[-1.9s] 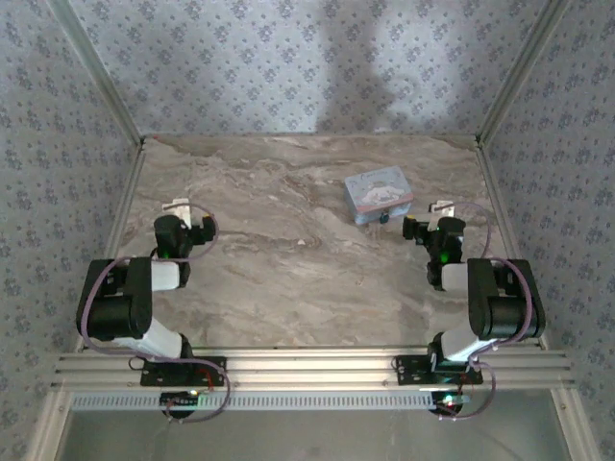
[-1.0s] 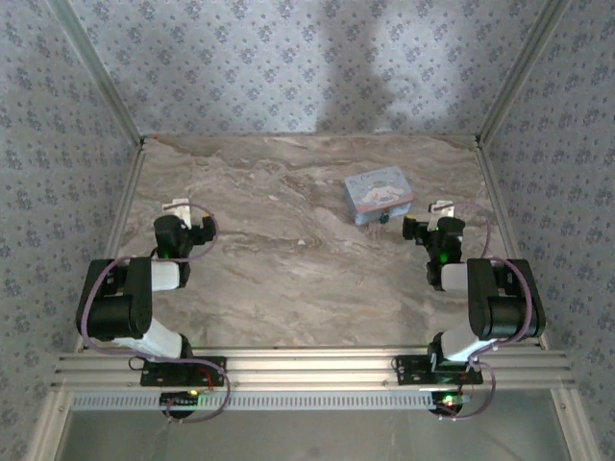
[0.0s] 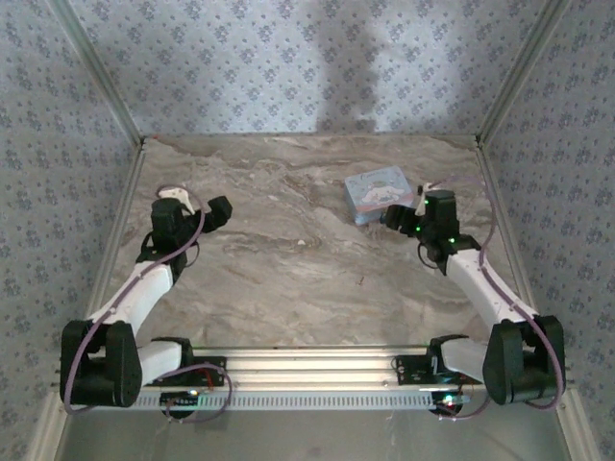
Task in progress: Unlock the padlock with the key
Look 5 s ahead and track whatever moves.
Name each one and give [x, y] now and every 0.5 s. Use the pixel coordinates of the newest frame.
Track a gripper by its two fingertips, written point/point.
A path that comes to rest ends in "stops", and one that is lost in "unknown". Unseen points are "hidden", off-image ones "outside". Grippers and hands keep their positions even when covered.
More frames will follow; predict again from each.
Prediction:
robot's left gripper: [199, 211]/[225, 200] [236, 223]/[260, 214] [240, 223]/[265, 215] [241, 224]/[266, 216] [241, 223]/[266, 214] [241, 223]/[266, 215] [242, 223]/[267, 215] [249, 223]/[269, 209] [269, 231]/[279, 205] [295, 240]/[299, 212] [305, 243]/[307, 215]
robot's right gripper: [391, 212]/[416, 218] [349, 268]/[372, 269] [351, 271]/[369, 272] [355, 278]/[368, 278] [357, 282]/[366, 281] [359, 284]/[367, 284] [361, 285]/[367, 285] [361, 280]/[367, 280] [352, 255]/[357, 254] [320, 232]/[324, 229] [298, 232]/[301, 230]

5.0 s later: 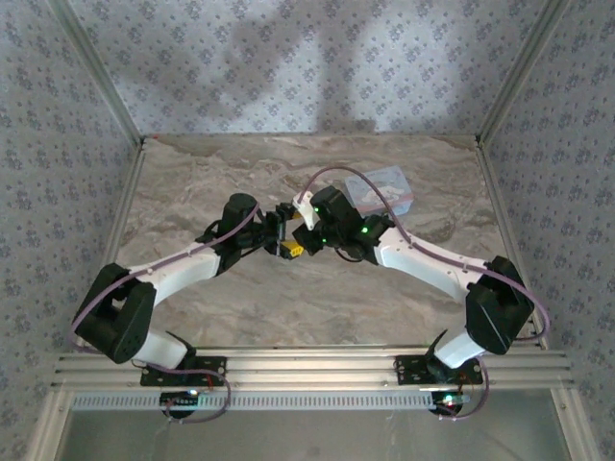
small metal key: hidden hidden hidden hidden hidden [297, 196] [300, 193] [302, 191] [302, 190] [301, 189] [312, 193]
robot's left gripper: [305, 242]/[307, 215] [305, 241]/[306, 220] [305, 237]/[306, 223] [304, 231]/[304, 229] [300, 224]/[300, 224] [297, 182]/[297, 182] [300, 174]/[300, 174] [300, 175]/[300, 175] [300, 175]/[300, 175] [300, 175]/[300, 175] [295, 181]/[304, 177]
robot's right gripper: [296, 233]/[300, 230] [295, 235]/[298, 232] [294, 235]/[298, 232] [296, 236]/[299, 233] [306, 232]/[316, 226] [315, 218]/[322, 218] [308, 201]/[311, 202] [300, 195]/[302, 196] [298, 195]/[299, 196] [297, 193]/[298, 193] [313, 197]/[313, 197]

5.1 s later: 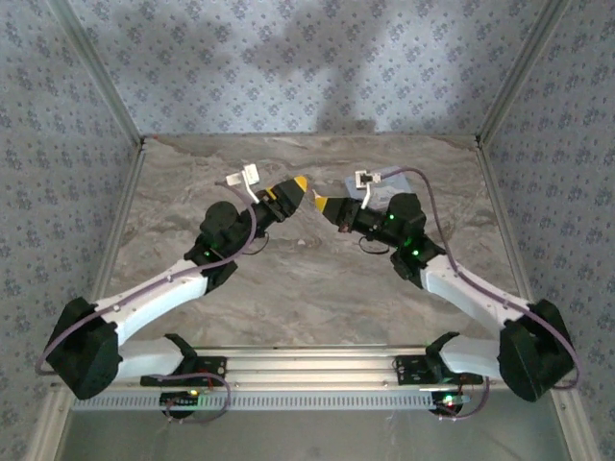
light blue tin box: [380, 195] [380, 195] [380, 195] [380, 195] [369, 201] [351, 212] [333, 222] [325, 218] [318, 215] stops
small teal padlock: hidden [384, 218] [384, 218] hidden hidden hidden hidden hidden [308, 237] stops
robot's left gripper: [292, 183]/[303, 178] [299, 178]/[323, 175] [348, 194]/[375, 200] [363, 197]/[387, 210] [365, 205]/[386, 219] [343, 219]/[363, 235] [310, 228]/[333, 242] [294, 213]/[319, 224] [278, 218]/[306, 228] [275, 237]/[301, 247] [290, 242]/[310, 248]
robot's right gripper: [317, 200]/[317, 200] [358, 229]/[359, 229] [406, 246]/[406, 246] [417, 250]/[418, 250] [419, 251]/[420, 252] [415, 253]/[416, 254] [407, 249]/[408, 249] [386, 244]/[387, 244] [352, 231]/[352, 232] [328, 212]/[328, 212] [326, 214]/[327, 214]

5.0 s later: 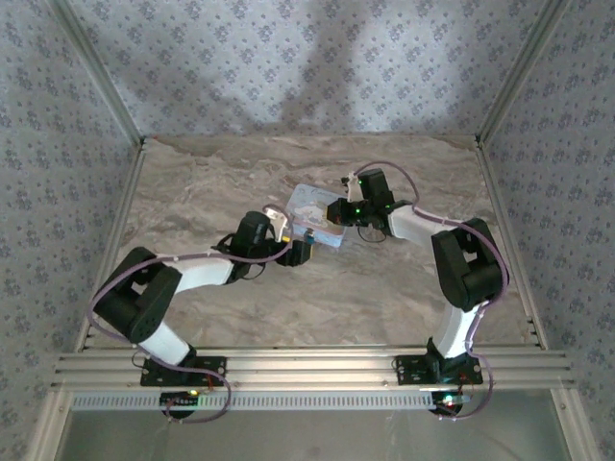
robot's left gripper: [290, 242]/[310, 247] [296, 239]/[312, 243] [299, 238]/[313, 243] [301, 240]/[313, 243] [303, 240]/[313, 242] [306, 241]/[315, 244] [305, 242]/[314, 243] [306, 242]/[313, 243] [308, 243]/[313, 242] [312, 241]/[317, 240] [314, 241]/[318, 239]
robot's right gripper: [326, 214]/[327, 214] [322, 219]/[322, 219] [322, 219]/[322, 219] [322, 219]/[322, 219] [322, 219]/[322, 219] [321, 219]/[322, 219] [321, 220]/[321, 220] [321, 220]/[321, 220] [321, 219]/[322, 219] [329, 223]/[330, 223] [338, 248]/[338, 248]

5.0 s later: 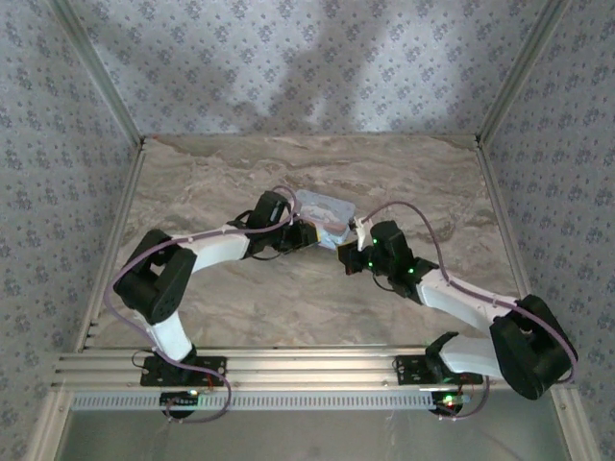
small metal key: [337, 245] [332, 250] [329, 250] [328, 247] [327, 245] [326, 244] [326, 243] [324, 241] [322, 238] stops
robot's right gripper: [338, 248]/[338, 248] [333, 258]/[333, 258] [330, 254]/[331, 254] [331, 253]/[332, 253] [328, 251]/[329, 250] [328, 250]/[329, 250] [328, 249]/[329, 249] [326, 247]/[327, 247] [325, 243]/[325, 243] [323, 240]/[324, 240] [322, 237]/[322, 236]

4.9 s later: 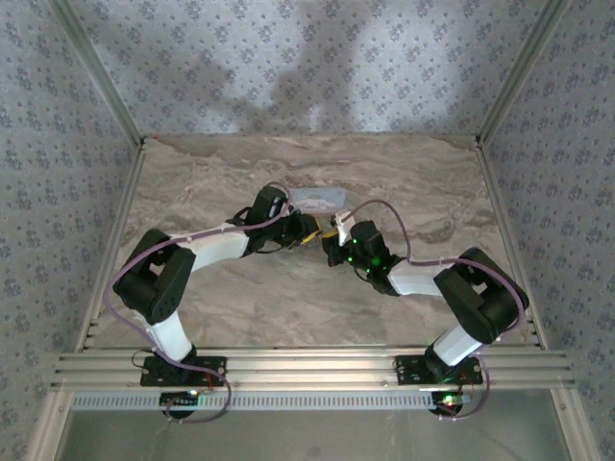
small metal key: [320, 232] [322, 238] [321, 242] [321, 245] [319, 247] [317, 247] [317, 245] [316, 244] [316, 243] stops
robot's left gripper: [316, 233]/[320, 230] [317, 240]/[321, 237] [316, 244]/[322, 238] [309, 252]/[319, 243] [306, 251]/[314, 241] [308, 250]/[315, 241] [310, 248]/[316, 240] [309, 242]/[319, 230] [313, 244]/[321, 236] [316, 239]/[318, 237] [318, 240]/[319, 238]
robot's right gripper: [322, 237]/[322, 236] [323, 244]/[324, 244] [322, 247]/[323, 247] [322, 249]/[323, 249] [320, 250]/[321, 250] [318, 249]/[319, 249] [318, 248]/[318, 248] [317, 248]/[318, 248] [316, 247]/[316, 247] [317, 243]/[317, 243] [319, 246]/[324, 248]

